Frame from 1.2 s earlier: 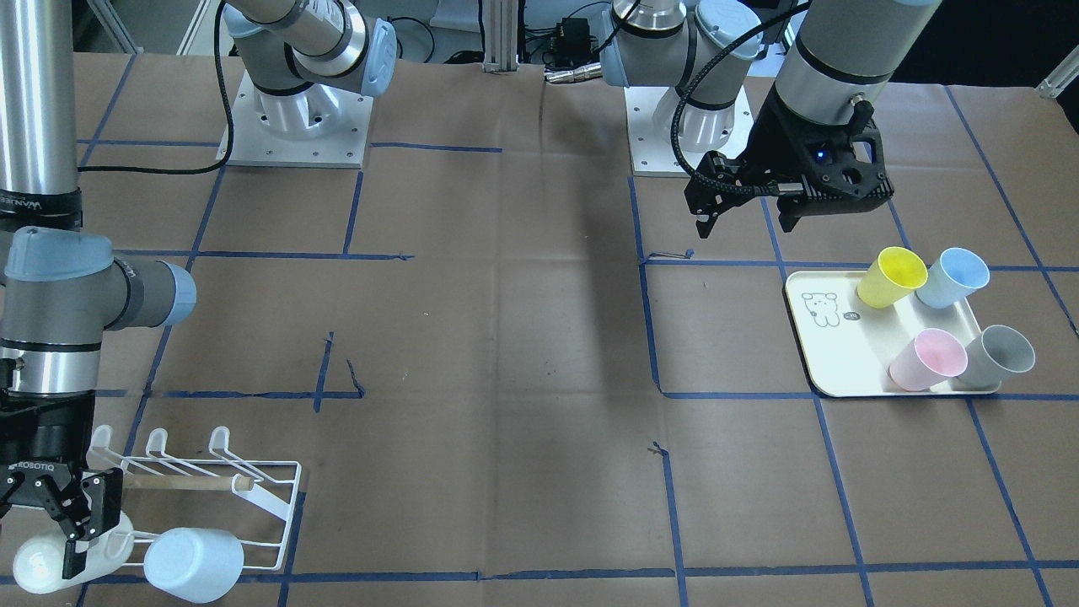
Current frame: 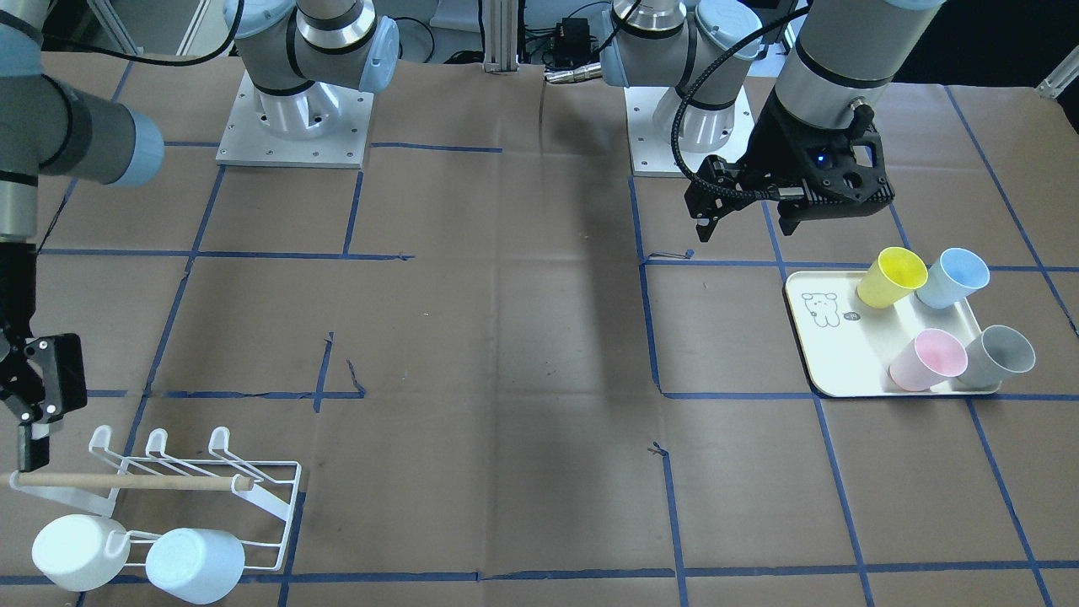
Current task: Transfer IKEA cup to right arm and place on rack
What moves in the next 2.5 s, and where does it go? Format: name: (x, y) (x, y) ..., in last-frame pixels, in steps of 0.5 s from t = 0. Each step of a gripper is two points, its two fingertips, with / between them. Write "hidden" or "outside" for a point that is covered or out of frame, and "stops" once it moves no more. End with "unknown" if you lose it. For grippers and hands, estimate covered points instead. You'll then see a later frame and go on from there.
robot's right gripper: (33, 467)/outside (178, 357)/(79, 361) (259, 253)/(173, 256) (327, 202)/(243, 206) (336, 191)/(253, 195) (336, 194)/(254, 197)

